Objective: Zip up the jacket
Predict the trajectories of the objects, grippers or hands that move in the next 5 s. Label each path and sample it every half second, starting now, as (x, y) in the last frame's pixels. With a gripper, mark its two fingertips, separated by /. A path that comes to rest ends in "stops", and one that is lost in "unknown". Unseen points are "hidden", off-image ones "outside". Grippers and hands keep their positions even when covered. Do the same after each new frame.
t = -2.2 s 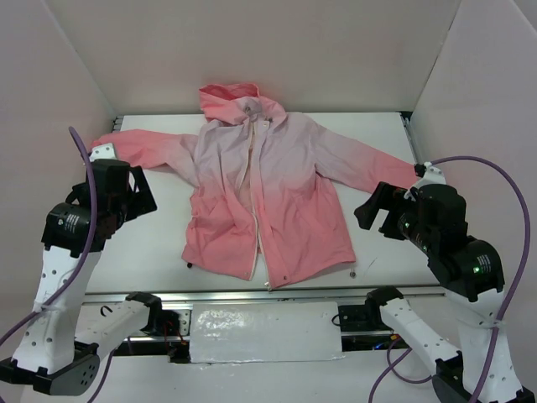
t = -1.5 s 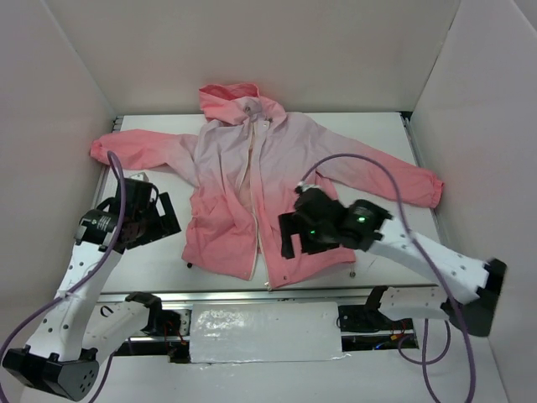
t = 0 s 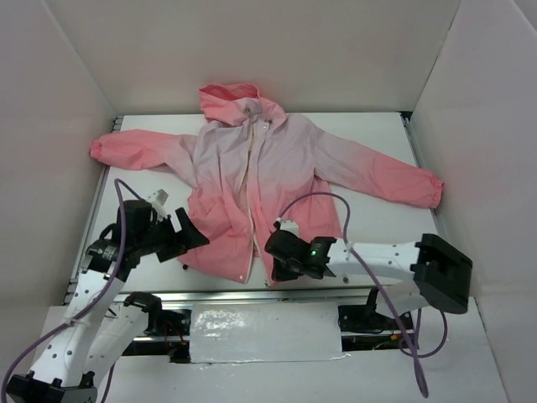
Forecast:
robot's left gripper: (186, 250)/(207, 240) (232, 239)/(239, 234) (254, 250)/(259, 249) (259, 248)/(259, 248) (259, 245)/(259, 245) (262, 247)/(263, 247) (263, 247)/(263, 247) (242, 232)/(258, 229) (216, 264)/(233, 264) (214, 280)/(231, 283) (221, 280)/(239, 284)
robot's right gripper: (274, 276)/(275, 276) (263, 260)/(263, 260) (263, 256)/(264, 256) (264, 255)/(265, 255) (264, 255)/(279, 253) (262, 257)/(269, 256) (264, 257)/(265, 257) (264, 256)/(265, 256) (274, 255)/(276, 256) (278, 256)/(280, 257) (279, 258)/(280, 258)

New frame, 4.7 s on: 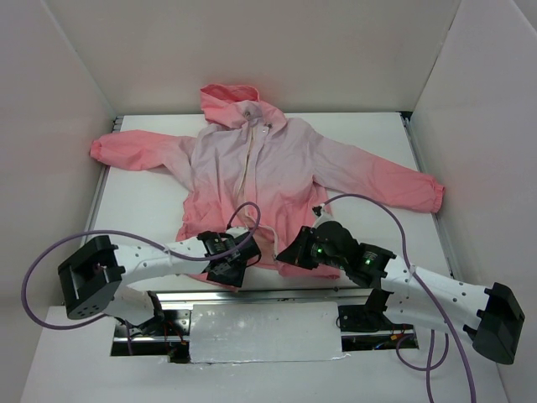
robot's left gripper: (219, 280)/(237, 284) (226, 280)/(240, 283) (243, 281)/(247, 282) (259, 255)/(263, 255) (255, 244)/(258, 243) (258, 234)/(260, 233) stops
robot's right gripper: (279, 257)/(280, 257) (279, 258)/(281, 258) (281, 259)/(282, 259) (279, 257)/(281, 257) (277, 251)/(278, 251) (273, 246)/(274, 246) (273, 246)/(273, 246) (276, 243)/(276, 243) (275, 247)/(275, 247) stops

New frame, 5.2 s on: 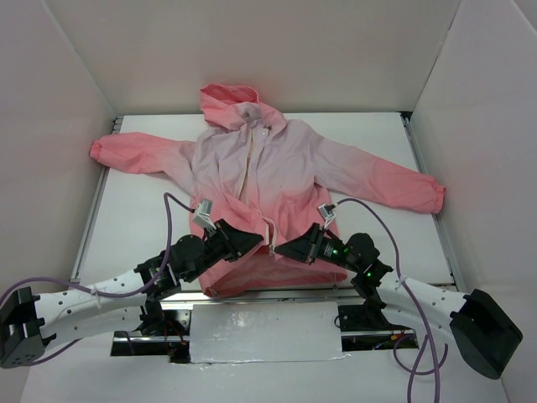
robot's right gripper: (275, 248)/(275, 248) (275, 245)/(275, 246) (275, 247)/(275, 247) (275, 246)/(275, 246) (275, 245)/(275, 245) (274, 245)/(274, 245) (272, 240)/(272, 240) (276, 237)/(276, 237) (276, 240)/(276, 240) (273, 237)/(273, 237) (273, 235)/(273, 235)

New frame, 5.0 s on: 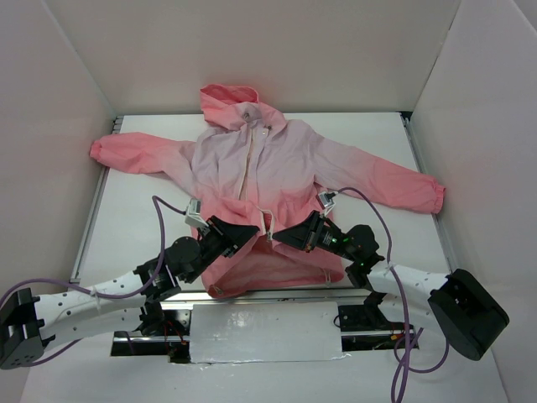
robot's left gripper: (255, 227)/(256, 226) (254, 226)/(255, 224) (254, 226)/(256, 225) (255, 228)/(257, 226) (255, 228)/(256, 227) (254, 228)/(256, 227) (255, 231)/(256, 230) (256, 233)/(257, 232) (259, 234)/(260, 234) (259, 239)/(261, 238) (262, 245)/(263, 245)

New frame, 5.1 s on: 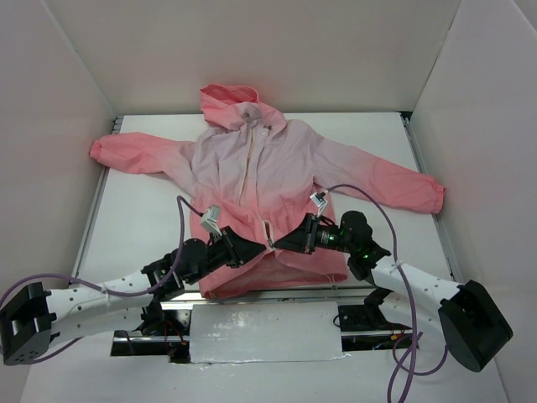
robot's right gripper: (275, 243)/(275, 243) (278, 248)/(280, 248) (283, 247)/(291, 246) (282, 247)/(289, 241) (277, 250)/(282, 243) (275, 256)/(280, 249) (276, 257)/(279, 252) (275, 259)/(278, 256) (278, 255)/(282, 251) (275, 270)/(280, 267) (274, 271)/(281, 274)

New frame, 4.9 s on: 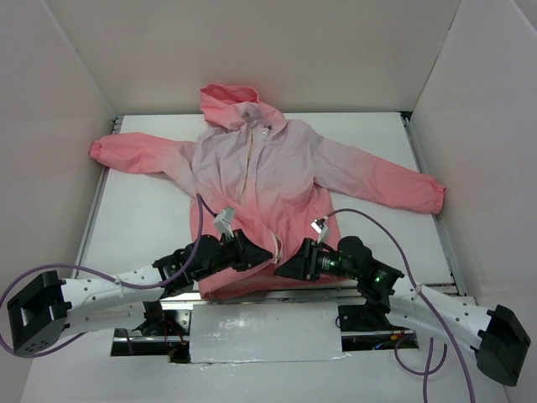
robot's right gripper: (275, 271)/(281, 273) (271, 268)/(277, 272) (270, 263)/(273, 268) (272, 265)/(276, 269) (271, 266)/(276, 271) (270, 263)/(273, 268) (271, 259)/(274, 264) (274, 260)/(277, 264) stops

